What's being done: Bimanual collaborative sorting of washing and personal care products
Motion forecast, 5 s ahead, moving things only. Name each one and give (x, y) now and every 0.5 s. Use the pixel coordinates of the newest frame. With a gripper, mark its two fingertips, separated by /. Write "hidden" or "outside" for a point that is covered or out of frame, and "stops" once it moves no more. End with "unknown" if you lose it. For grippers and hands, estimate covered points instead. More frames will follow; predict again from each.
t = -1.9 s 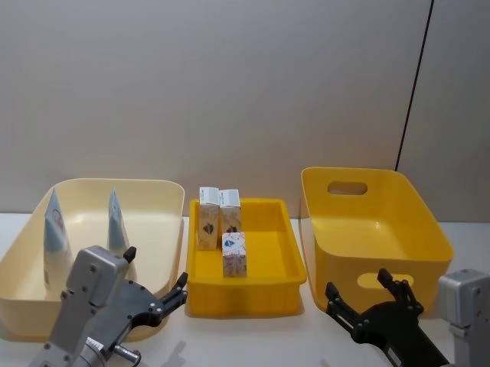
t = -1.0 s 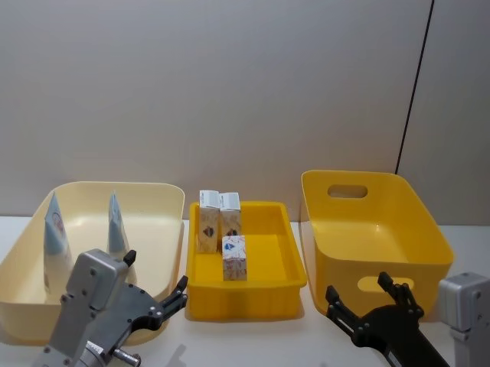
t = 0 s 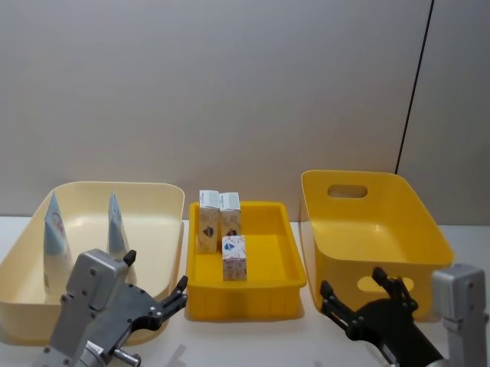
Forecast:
white carton with pink floral pattern: (234, 266) (234, 266) (234, 266) (234, 266) (234, 266) (234, 266) (234, 265) (233, 263) (233, 260) (234, 247) (239, 197)
robot's right gripper: (323, 282)/(374, 267) (268, 265)/(317, 249) (244, 262)/(293, 246) (227, 251)/(275, 235) (218, 251)/(265, 235) (211, 256)/(257, 241) (210, 257)/(253, 243) (219, 254)/(242, 247) (220, 254)/(241, 247) (218, 243)/(239, 236) (221, 194)/(243, 187)

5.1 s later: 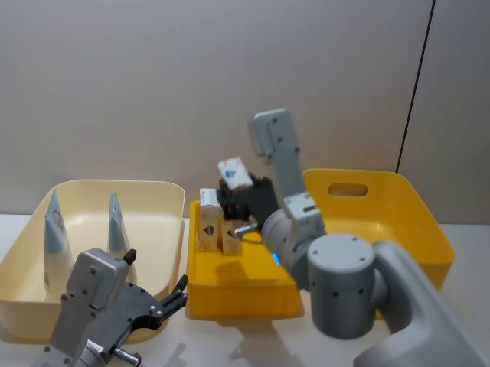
white carton with pink floral pattern: (240, 187) (296, 132) (351, 147) (341, 180) (357, 218) (373, 257) (379, 272) stops
robot's left gripper: (133, 250)/(183, 276) (133, 250)/(183, 276) (133, 250)/(183, 276) (133, 250)/(183, 276) (133, 250)/(183, 276) (133, 250)/(183, 276) (133, 250)/(183, 276) (112, 249)/(162, 271) (94, 253)/(144, 269) (98, 246)/(145, 262) (90, 235)/(136, 250)
robot's right gripper: (225, 181)/(248, 175) (283, 128)/(307, 121) (338, 143)/(361, 137) (328, 176)/(349, 172) (313, 186)/(352, 178) (309, 188)/(355, 178) (325, 164)/(373, 155) (342, 140)/(395, 131) (348, 132)/(402, 123) (349, 130)/(405, 122) (350, 130)/(405, 121)

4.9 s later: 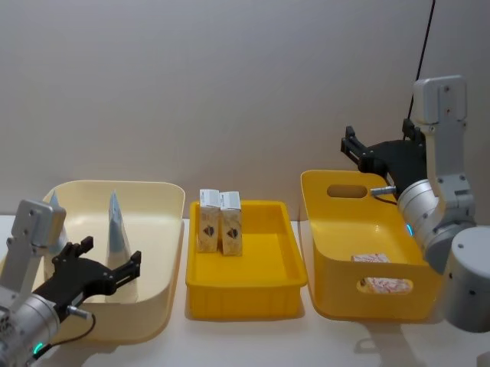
blue and white tube: (120, 251) (120, 251) (120, 251) (120, 251) (116, 251) (113, 250) (113, 248) (112, 240) (112, 209) (112, 179) (121, 124)
robot's left gripper: (91, 237)/(137, 253) (97, 224)/(142, 240) (96, 212)/(141, 228) (95, 208)/(138, 223) (105, 210)/(128, 218) (111, 213)/(120, 216) (111, 213)/(119, 216) (111, 213)/(119, 216) (111, 207)/(120, 210) (111, 160)/(120, 163) (115, 82)/(124, 86)

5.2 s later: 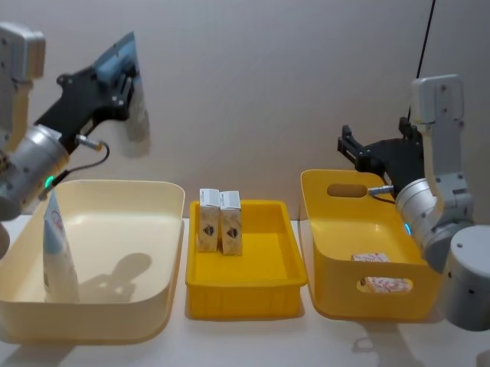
blue and white tube: (126, 96) (146, 65) (151, 82) (152, 95) (151, 103) (150, 112) (149, 119) (149, 125) (151, 131) (152, 138) (152, 138)
robot's left gripper: (120, 56)/(130, 60) (136, 22)/(146, 26) (139, 41)/(148, 44) (144, 56)/(154, 59) (149, 58)/(158, 61) (140, 75)/(149, 78) (138, 84)/(147, 87) (140, 88)/(149, 90) (141, 97)/(150, 99) (145, 103)/(154, 105) (145, 105)/(154, 107)
robot's right gripper: (345, 129)/(400, 119) (315, 134)/(367, 118) (282, 146)/(329, 124) (251, 162)/(296, 136) (204, 182)/(243, 149) (183, 171)/(222, 138) (176, 168)/(215, 136) (165, 178)/(203, 148) (156, 175)/(195, 147) (142, 182)/(179, 151) (132, 184)/(168, 153)

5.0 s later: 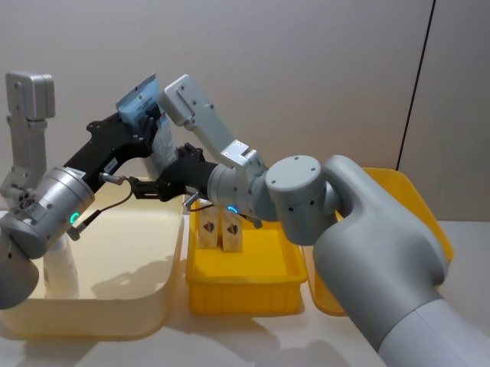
blue and white tube: (152, 138) (149, 140) (149, 140) (149, 142) (149, 144) (163, 138) (198, 125) (261, 110) (322, 106) (370, 128) (385, 167)
robot's left gripper: (145, 105)/(154, 107) (145, 105)/(153, 107) (145, 105)/(153, 107) (145, 105)/(153, 107) (143, 103)/(156, 107) (134, 100)/(168, 109) (128, 100)/(173, 111) stops
robot's right gripper: (132, 184)/(168, 153) (134, 179)/(159, 158) (135, 178)/(156, 159) (135, 177)/(155, 159) (135, 178)/(156, 160) (140, 174)/(161, 156) (183, 155)/(205, 139) (248, 135)/(271, 122) (311, 127)/(336, 116) (359, 144)/(383, 137) (364, 159)/(404, 149)

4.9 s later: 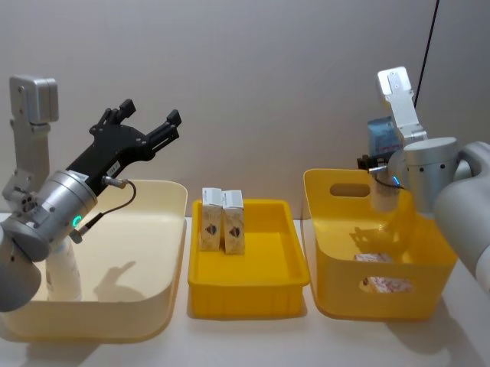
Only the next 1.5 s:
blue and white tube: (384, 164) (387, 176) (389, 188) (390, 197)
robot's right gripper: (364, 158)/(401, 148) (365, 164)/(408, 154) stops

